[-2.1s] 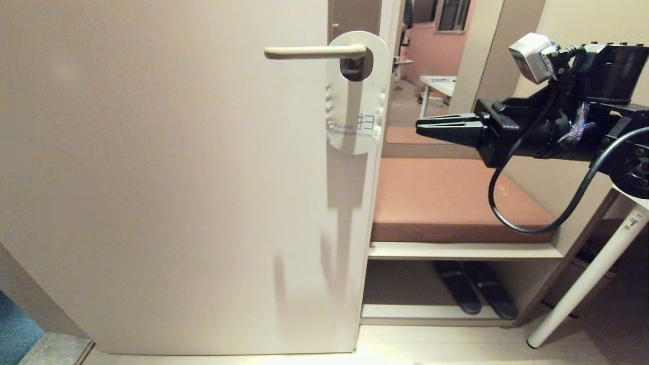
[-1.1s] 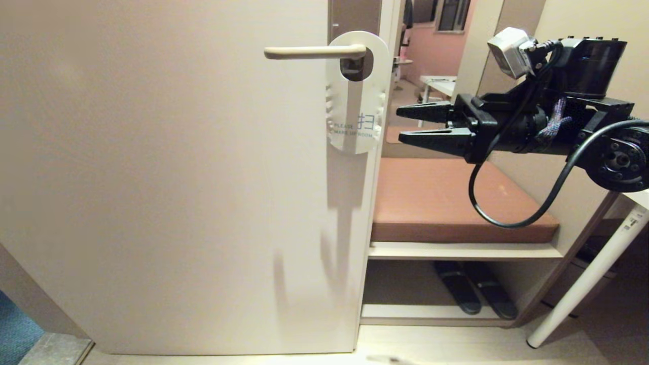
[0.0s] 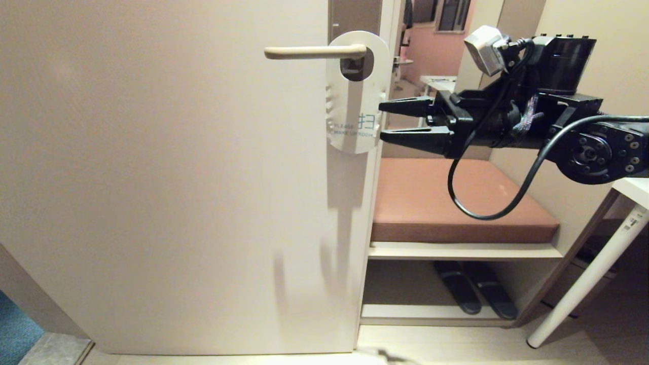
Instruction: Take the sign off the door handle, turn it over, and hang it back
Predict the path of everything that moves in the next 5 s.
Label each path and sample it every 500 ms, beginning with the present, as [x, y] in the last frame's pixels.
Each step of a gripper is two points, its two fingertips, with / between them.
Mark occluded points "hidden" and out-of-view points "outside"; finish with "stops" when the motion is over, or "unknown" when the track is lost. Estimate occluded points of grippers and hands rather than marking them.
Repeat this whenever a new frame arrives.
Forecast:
robot's right gripper: [380, 132]/[380, 103] [397, 122]/[396, 94] [390, 132]/[390, 105] [377, 133]/[377, 106] [360, 123]/[361, 97] [353, 130]/[356, 104] [346, 122]/[352, 104] [341, 122]/[348, 100] [337, 124]/[345, 99] [337, 124]/[344, 99] [341, 113]/[343, 108]

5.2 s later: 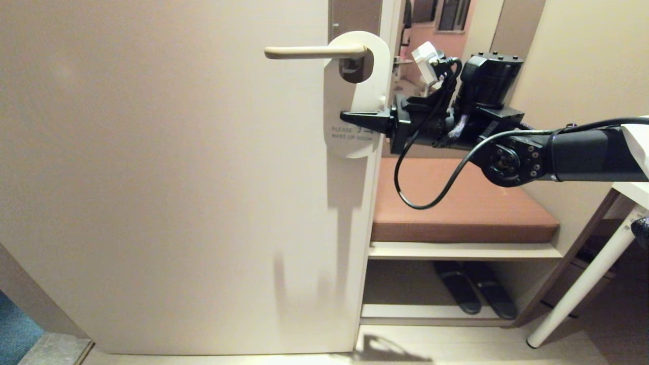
white door hanger sign: [356, 94] [356, 93] [357, 89] [357, 85] [348, 86] [333, 87] [318, 87] [303, 86] [289, 86] [282, 91] [268, 88]
robot's right gripper: [342, 114]/[342, 113] [342, 114]/[342, 113] [338, 103]/[339, 103] [344, 105]/[345, 104] [331, 104]/[332, 104] [317, 106]/[318, 106] [300, 96]/[302, 96] [288, 94]/[289, 93] [274, 92]/[276, 91] [272, 97]/[273, 96] [266, 93]/[268, 92]

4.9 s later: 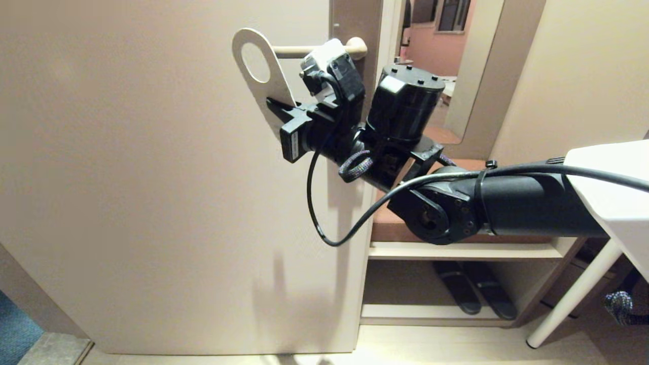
white door hanger sign: [268, 90] [268, 81] [282, 89] [348, 119] [422, 152] [544, 159] [631, 208] [636, 315] [640, 340] [647, 343] [647, 343]
robot's right gripper: [267, 97]/[269, 96] [267, 86]/[268, 86] [277, 96]/[278, 95] [310, 134]/[312, 133] [398, 159]/[399, 158] [548, 143]/[550, 142] outside outside outside outside outside

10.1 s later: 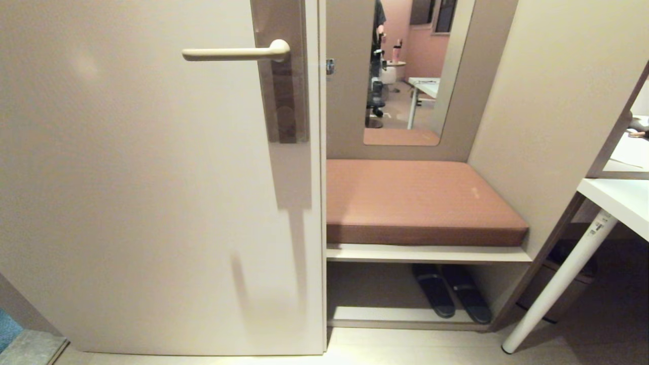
white door hanger sign: [647, 343] [647, 343] [647, 310] [644, 204] [626, 161] [599, 123] [551, 110] [522, 101] [497, 96] [477, 97] [470, 94]
robot's left gripper: outside outside outside outside [33, 287]/[34, 289] [14, 314]/[12, 316] outside [228, 265]/[228, 268] [310, 195]/[311, 196] [342, 168]/[343, 169] [342, 171]/[376, 190]
robot's right gripper: outside outside outside outside [623, 170]/[624, 169] [588, 130]/[587, 129] [515, 139]/[515, 137] [489, 116]/[489, 115] [488, 66]/[487, 66] [458, 76]/[456, 76] [450, 108]/[449, 108]

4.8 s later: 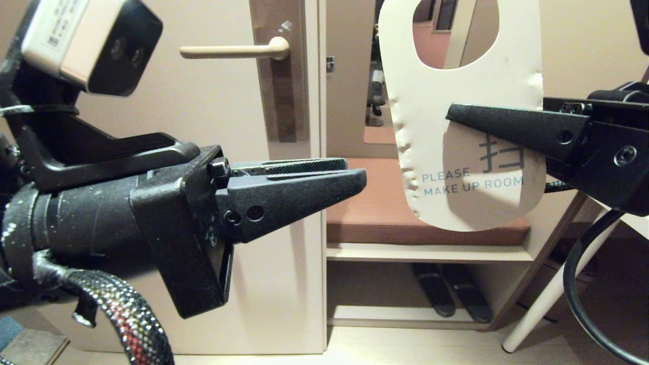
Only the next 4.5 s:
white door hanger sign: [464, 97] [478, 90] [482, 95] [479, 103] [465, 111] [450, 120] [443, 124] stops
robot's left gripper: [346, 171]/[361, 179] [357, 187]/[413, 229] [386, 183]/[471, 238] [392, 192]/[479, 249] [395, 181]/[485, 235] [409, 191]/[509, 257] [424, 185]/[537, 255] [424, 186]/[536, 253] [429, 182]/[540, 248] [447, 201]/[492, 229]
robot's right gripper: [447, 105]/[446, 105] [460, 91]/[459, 91] [462, 101]/[461, 100] [460, 106]/[458, 106] [451, 123]/[448, 123] [433, 135]/[431, 134] [427, 135]/[425, 134] [424, 136]/[422, 135] stops

